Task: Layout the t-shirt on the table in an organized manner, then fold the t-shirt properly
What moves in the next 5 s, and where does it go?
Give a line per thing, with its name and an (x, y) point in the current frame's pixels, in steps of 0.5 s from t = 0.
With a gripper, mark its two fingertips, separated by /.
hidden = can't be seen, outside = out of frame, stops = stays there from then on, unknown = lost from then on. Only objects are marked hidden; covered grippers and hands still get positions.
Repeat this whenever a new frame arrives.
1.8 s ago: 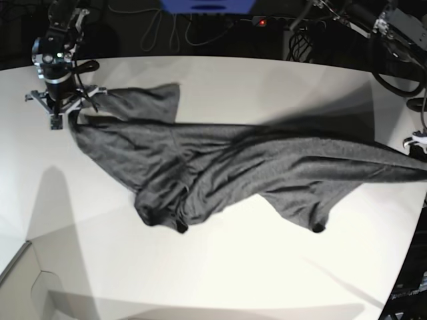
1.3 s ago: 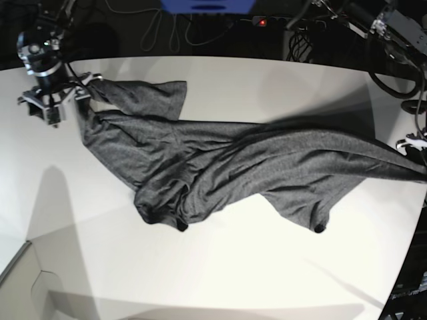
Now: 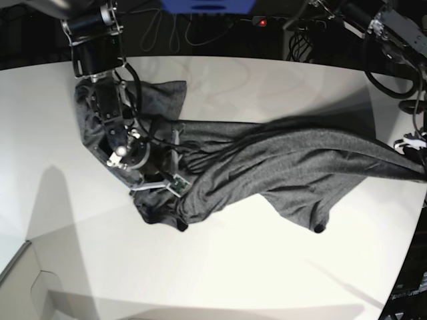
grey t-shirt: (232, 162) (229, 181) (207, 248) (186, 293) (177, 287) (199, 273) (147, 299) (126, 298) (191, 252) (203, 257) (190, 288)
robot's left gripper: outside outside (393, 312)/(392, 312) outside outside outside outside outside (392, 318)/(390, 319) outside outside
robot's right gripper: (184, 170)/(179, 176) (148, 237)/(147, 238) outside outside outside outside outside outside (1, 309)/outside outside outside

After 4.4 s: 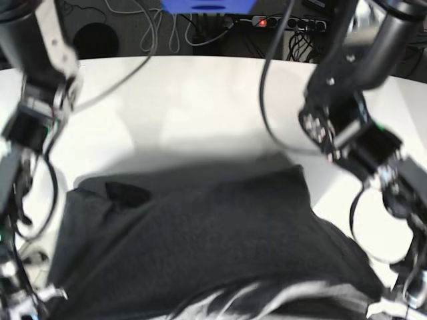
grey t-shirt: (204, 250) (200, 283) (147, 307) (165, 268) (212, 214) (206, 193) (201, 176) stops
robot's left gripper: outside outside outside outside (393, 249)/(392, 249) (365, 174)/(364, 173) (363, 157)/(351, 155) (403, 151)/(391, 155) (399, 151)/(387, 155) (394, 138)/(381, 142) (393, 139)/(381, 143)
robot's right gripper: outside outside outside (28, 303)/(26, 303) (49, 224)/(47, 224) (59, 148)/(58, 148) (53, 131)/(34, 130) (105, 130)/(83, 133) (184, 115)/(166, 120) (186, 141)/(167, 146) (160, 192)/(159, 192)

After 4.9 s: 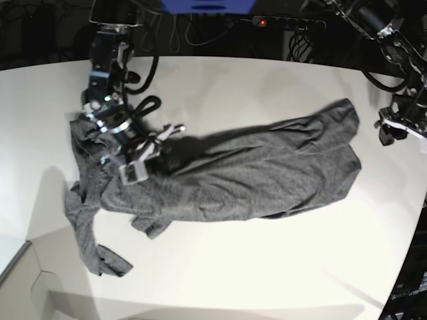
grey t-shirt: (204, 177) (207, 177) (207, 177) (207, 177) (220, 197) (229, 215) (217, 230) (180, 230) (185, 223) (187, 220) (187, 220)
robot's left gripper: (395, 139)/(382, 143) (364, 146)/(351, 149) (310, 126)/(285, 120) (293, 120)/(266, 114) (320, 133)/(319, 132) (383, 295)/(381, 295) outside outside outside outside outside
robot's right gripper: (166, 174)/(165, 175) (161, 213)/(160, 214) (155, 208)/(154, 208) (155, 207)/(153, 208) (151, 207)/(150, 208) (148, 195)/(147, 196) (183, 159)/(182, 160) (114, 199)/(112, 199) (121, 144)/(96, 150) (216, 132)/(195, 146) (235, 148)/(216, 162)

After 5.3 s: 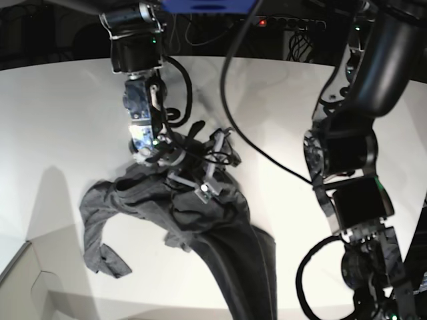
grey t-shirt: (187, 220) (188, 219) (204, 200) (208, 193) (213, 195) (220, 193) (223, 189) (220, 181) (217, 173) (212, 166) (206, 165)
robot's left gripper: outside outside outside outside outside (379, 283)/(378, 283) (414, 214)/(413, 214) (414, 211)/(412, 211) (411, 203)/(410, 203) (397, 172)/(396, 173) (363, 164)/(362, 164)
robot's right gripper: (237, 159)/(218, 173) (242, 153)/(232, 160) (297, 109)/(297, 109) (308, 87)/(301, 103) (211, 148)/(194, 160) (183, 139)/(159, 151) (197, 141)/(173, 154) (208, 135)/(185, 149) (163, 138)/(162, 139) (62, 159)/(61, 158) (47, 151)/(46, 151)

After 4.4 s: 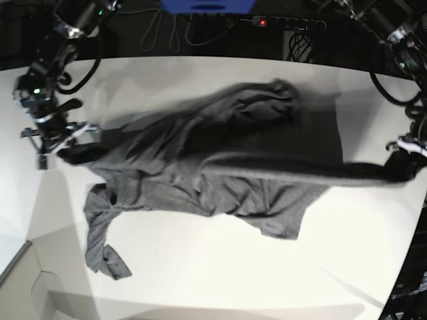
grey t-shirt: (213, 167) (207, 165) (201, 164) (199, 163) (199, 163) (204, 168) (206, 166) (209, 162) (213, 157) (217, 152) (217, 152)
robot's left gripper: (402, 181)/(401, 181) (370, 157)/(369, 157) (372, 170)/(352, 172) (287, 130)/(259, 121) (256, 106)/(235, 96) (333, 129)/(330, 128) (376, 120)/(374, 120) (373, 118)/(371, 118) (369, 117)/(366, 117) (364, 116)/(361, 115) (364, 117)/(362, 117)
robot's right gripper: (73, 158)/(72, 158) (47, 151)/(46, 151) (52, 153)/(51, 152) (57, 149)/(56, 148) (58, 149)/(57, 149) (56, 152)/(56, 151) (58, 152)/(57, 152) (57, 126)/(56, 126) (44, 121)/(23, 116) (132, 135)/(107, 142) (164, 121)/(140, 131)

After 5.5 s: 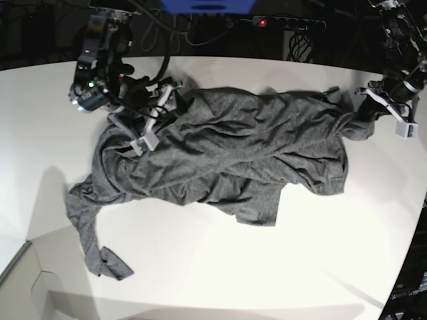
grey t-shirt: (217, 152) (217, 152) (217, 152) (217, 156) (206, 164) (190, 199) (188, 228) (206, 232) (217, 230) (222, 225) (220, 223)
robot's left gripper: (365, 117)/(363, 117) (366, 121)/(364, 121) (366, 122)/(364, 121) (363, 128)/(361, 128) (353, 168)/(351, 168) (336, 267)/(333, 266) outside outside (375, 232)/(373, 232) (371, 189)/(369, 190) (364, 161)/(363, 161)
robot's right gripper: (183, 109)/(161, 118) (187, 120)/(165, 129) (192, 116)/(171, 124) (156, 133)/(155, 134) (78, 183)/(77, 184) (65, 267)/(64, 267) outside outside (112, 238)/(111, 238) (140, 245)/(127, 246) (101, 213)/(87, 214)

